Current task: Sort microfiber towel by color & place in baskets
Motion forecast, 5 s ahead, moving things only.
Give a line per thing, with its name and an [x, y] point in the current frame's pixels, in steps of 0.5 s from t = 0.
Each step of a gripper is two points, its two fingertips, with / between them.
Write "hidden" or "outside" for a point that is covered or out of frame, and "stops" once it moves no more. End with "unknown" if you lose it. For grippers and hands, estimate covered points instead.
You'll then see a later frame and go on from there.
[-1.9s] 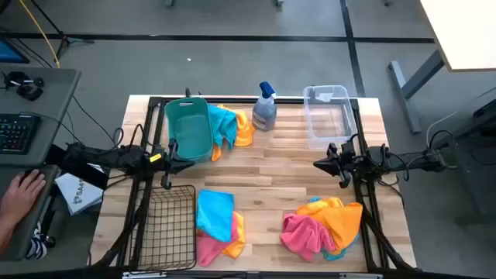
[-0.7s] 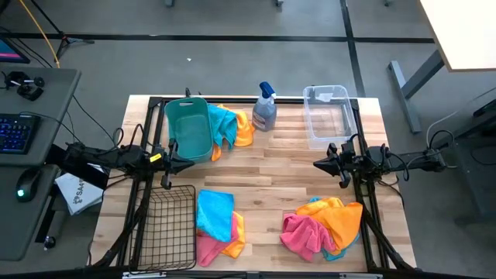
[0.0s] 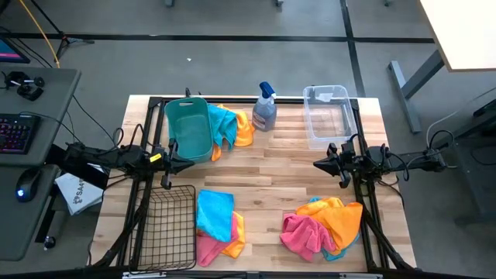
teal towel: [222, 124] [222, 124] [222, 124] [222, 124] [222, 124] [222, 124] [222, 124] [222, 125] [222, 109] [186, 98] [194, 126]
robot's left gripper: [194, 164]/[194, 164] [194, 164]/[194, 164] [194, 164]/[194, 164] [194, 138]/[194, 138] [222, 124]/[226, 129] [221, 120]/[226, 128] [222, 111]/[227, 118] [218, 116]/[223, 122] [219, 99]/[220, 99] [168, 91]/[168, 91] [186, 119]/[186, 119]

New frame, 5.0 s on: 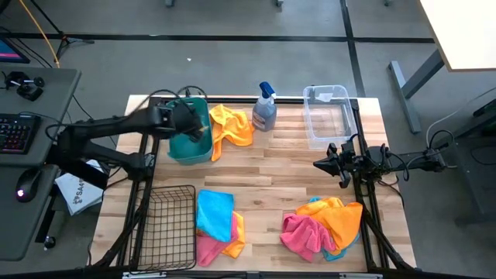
teal towel: [194, 126] [192, 134] [192, 138] [195, 140] stops
pink towel: [305, 235] [305, 235] [305, 235] [305, 235] [305, 235] [305, 235] [305, 235] [305, 235] [305, 235] [307, 228] [314, 192]
robot's left gripper: [186, 119]/[186, 119] [189, 127]/[191, 129] [204, 127]/[208, 134] [216, 187]/[211, 198] [240, 183]/[240, 194] [254, 146]/[253, 157] [222, 117]/[222, 128] [208, 126]/[206, 138] [204, 127]/[202, 139] [204, 121]/[204, 133] [204, 118]/[205, 129]
robot's right gripper: [313, 164]/[313, 164] [313, 164]/[313, 164] [313, 164]/[313, 164] [313, 164]/[313, 164] [313, 165]/[313, 164] [327, 137]/[327, 137] [306, 138]/[306, 138] [288, 200]/[290, 196] [305, 227]/[312, 217] [309, 220]/[310, 219] [326, 123]/[326, 123]

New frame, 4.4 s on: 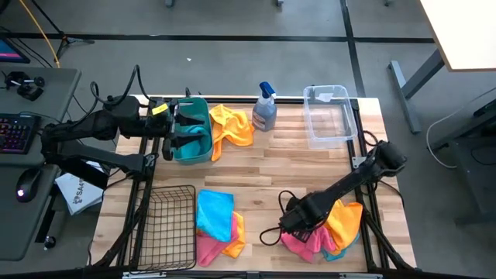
pink towel: [305, 236] [313, 200] [320, 164] [327, 128] stops
orange towel: [334, 222] [334, 222] [334, 222] [334, 222] [334, 222] [334, 222] [334, 222] [334, 222] [333, 223] [331, 225] [270, 183]
robot's left gripper: [205, 123]/[204, 135] [204, 118]/[205, 129] [205, 114]/[205, 125] [206, 114]/[206, 125] [206, 114]/[206, 124] [205, 111]/[206, 122] [205, 111]/[206, 122] [205, 111]/[206, 122] [205, 112]/[206, 122] [205, 112]/[206, 122] [203, 104]/[206, 115]
robot's right gripper: [308, 224]/[311, 219] [318, 147]/[318, 147] [342, 99]/[342, 99] [338, 111]/[338, 111] [339, 95]/[352, 93] [310, 144]/[319, 140] [305, 230]/[311, 221] [330, 220]/[340, 207] [331, 230]/[341, 218] [335, 224]/[335, 223] [278, 170]/[278, 169]

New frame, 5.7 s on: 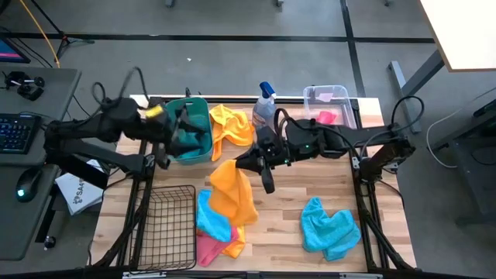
orange towel: [232, 194] [235, 174] [235, 191] [230, 193] [209, 201] [184, 211] [159, 222] [175, 229] [174, 225] stops
robot's left gripper: [209, 133]/[205, 147] [230, 161]/[224, 172] [239, 178]/[230, 186] [234, 186]/[233, 187] [194, 189]/[194, 189] [160, 214]/[160, 214] [167, 221]/[168, 226] [179, 216]/[177, 229] [208, 207]/[203, 221] [209, 217]/[206, 230] [209, 220]/[206, 234]
robot's right gripper: [231, 163]/[231, 163] [232, 165]/[232, 165] [230, 164]/[230, 164] [230, 166]/[230, 163] [247, 155]/[249, 138] [258, 152]/[262, 135] [259, 150]/[263, 133] [261, 151]/[266, 135] [272, 151]/[277, 135] [277, 153]/[280, 136] [278, 153]/[280, 136]

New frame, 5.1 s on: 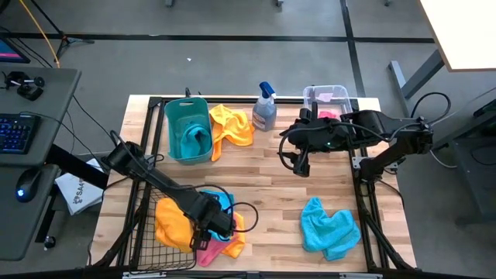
bright blue towel: [216, 214] [223, 184] [229, 154] [217, 125] [191, 118] [189, 132] [191, 135] stops
turquoise towel: [329, 230] [329, 230] [329, 230] [329, 230] [329, 230] [329, 230] [329, 230] [329, 230] [329, 230] [308, 217] [268, 179]
robot's left gripper: [209, 219]/[206, 233] [206, 221]/[205, 224] [232, 183]/[232, 183] [208, 100]/[208, 100] [185, 108]/[185, 108] [179, 129]/[180, 129] [183, 115]/[190, 120] [212, 121]/[218, 127] [225, 119]/[228, 126] [225, 118]/[228, 126] [212, 108]/[215, 117]
robot's right gripper: [278, 153]/[280, 136] [278, 154]/[280, 136] [279, 139]/[285, 121] [291, 127]/[300, 110] [281, 132]/[290, 115] [280, 133]/[289, 117] [284, 136]/[292, 122] [302, 219]/[308, 208] [323, 227]/[334, 221] [318, 226]/[325, 222] [265, 173]/[265, 173]

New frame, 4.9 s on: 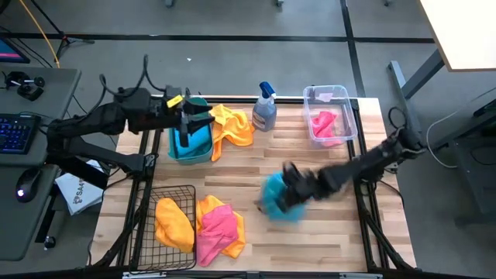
turquoise towel: [281, 198] [220, 121] [192, 122] [190, 136] stops
orange towel: [230, 129] [230, 129] [230, 129] [230, 129] [230, 129] [230, 129] [229, 129] [233, 145] [266, 173] [218, 186] [191, 201]
robot's left gripper: [213, 108]/[215, 117] [206, 103]/[208, 111] [202, 92]/[203, 101] [203, 92]/[203, 102] [203, 92]/[203, 102] [204, 96]/[205, 105] [204, 96]/[205, 105] [204, 95]/[205, 104] [203, 94]/[204, 103] [202, 92]/[203, 100] [201, 90]/[203, 98]
robot's right gripper: [281, 191]/[281, 190] [227, 112]/[227, 112] [192, 109]/[192, 109] [189, 130]/[193, 126] [213, 127]/[219, 116] [226, 139]/[236, 131] [234, 140]/[243, 134] [255, 159]/[255, 159] [271, 152]/[271, 152] [220, 166]/[220, 166] [181, 190]/[181, 190]

